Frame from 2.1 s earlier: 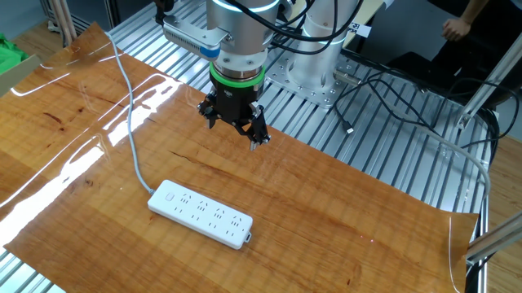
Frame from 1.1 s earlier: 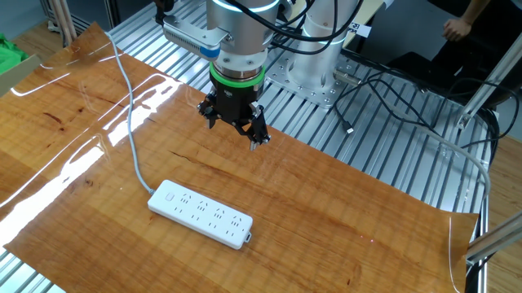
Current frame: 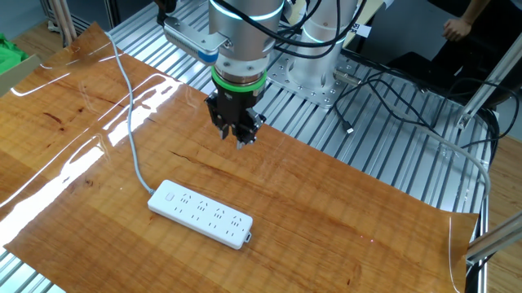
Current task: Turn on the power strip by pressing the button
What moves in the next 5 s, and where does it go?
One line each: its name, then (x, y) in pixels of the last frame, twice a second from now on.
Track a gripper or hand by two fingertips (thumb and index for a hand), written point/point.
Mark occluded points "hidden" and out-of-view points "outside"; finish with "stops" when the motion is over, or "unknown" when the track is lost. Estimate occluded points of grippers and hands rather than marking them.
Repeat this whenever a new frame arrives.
human hand: (445, 27)/(444, 34) (445, 27)/(444, 34) (445, 27)/(444, 34) (445, 27)/(444, 34) (445, 27)/(444, 34) (445, 27)/(444, 34) (446, 26)/(446, 33) (450, 16)/(449, 24) outside outside outside
gripper: (242, 146)/(223, 134) (232, 142)/(230, 141) (224, 144)/(224, 144) (203, 160)/(203, 160) (187, 175)/(187, 175) (173, 185)/(173, 185) (167, 193)/(167, 193) stops

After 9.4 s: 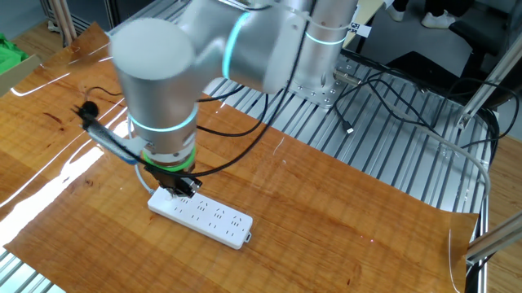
gripper: (176, 194)/(176, 194) (176, 192)/(176, 192) (176, 191)/(176, 191) (174, 192)/(174, 192) (173, 193)/(173, 193) (170, 195)/(170, 195) (171, 193)/(171, 193) (172, 195)/(172, 195) (173, 194)/(167, 190) (177, 196)/(161, 185) (182, 202)/(148, 180)

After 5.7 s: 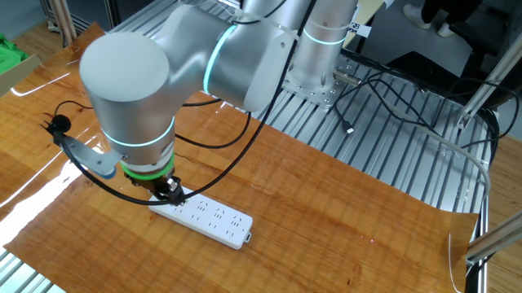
gripper: (174, 203)/(138, 181) (167, 201)/(137, 185) (166, 202)/(136, 186) (167, 204)/(137, 187) (167, 205)/(138, 188) (166, 205)/(139, 187) (167, 202)/(140, 184) (172, 191)/(145, 174) (170, 191)/(143, 173) (169, 195)/(143, 177) (170, 198)/(144, 180)

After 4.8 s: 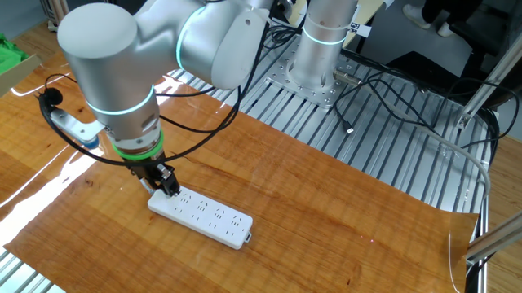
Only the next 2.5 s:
gripper: (170, 196)/(144, 178) (171, 199)/(145, 182) (171, 197)/(145, 180) (170, 190)/(142, 171) (173, 184)/(141, 161) (171, 179)/(144, 160)

